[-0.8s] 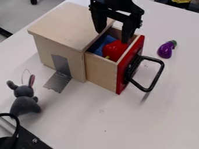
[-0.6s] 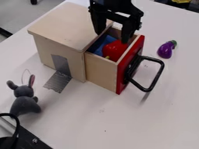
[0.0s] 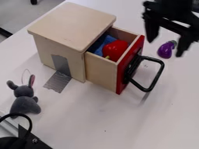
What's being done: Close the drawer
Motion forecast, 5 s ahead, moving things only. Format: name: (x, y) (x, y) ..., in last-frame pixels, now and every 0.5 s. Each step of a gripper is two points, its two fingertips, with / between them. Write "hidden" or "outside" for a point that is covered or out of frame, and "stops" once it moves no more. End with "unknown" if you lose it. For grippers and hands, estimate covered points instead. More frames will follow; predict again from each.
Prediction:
red-fronted wooden drawer: (118, 60) (118, 60) (118, 60) (118, 59) (112, 58) (112, 58) (112, 58) (114, 59) (115, 60) (107, 56) (93, 50)
red toy pepper: (115, 51) (115, 51) (115, 51) (116, 50) (109, 49) (110, 49) (110, 49) (112, 50) (114, 51) hidden hidden
blue cloth: (104, 47) (104, 47) (104, 47) (105, 46) (99, 45) (99, 45) (99, 45) (101, 46) (104, 46) hidden hidden
black robot gripper: (150, 43)/(178, 57) (156, 63)/(182, 78) (154, 81)/(176, 98) (153, 81)/(174, 100) (146, 78)/(166, 96) (144, 79)/(163, 96) (143, 81)/(160, 95) (144, 84)/(152, 91) (145, 87)/(150, 91) (136, 82)/(141, 85) (122, 74)/(126, 76)

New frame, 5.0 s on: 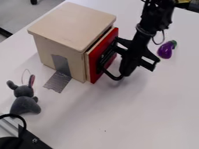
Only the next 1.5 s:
red-fronted wooden drawer: (93, 50) (91, 49) (89, 48) (87, 48)
black robot gripper: (122, 74)/(126, 76) (122, 65)/(133, 70) (123, 56)/(141, 64) (124, 49)/(147, 59)

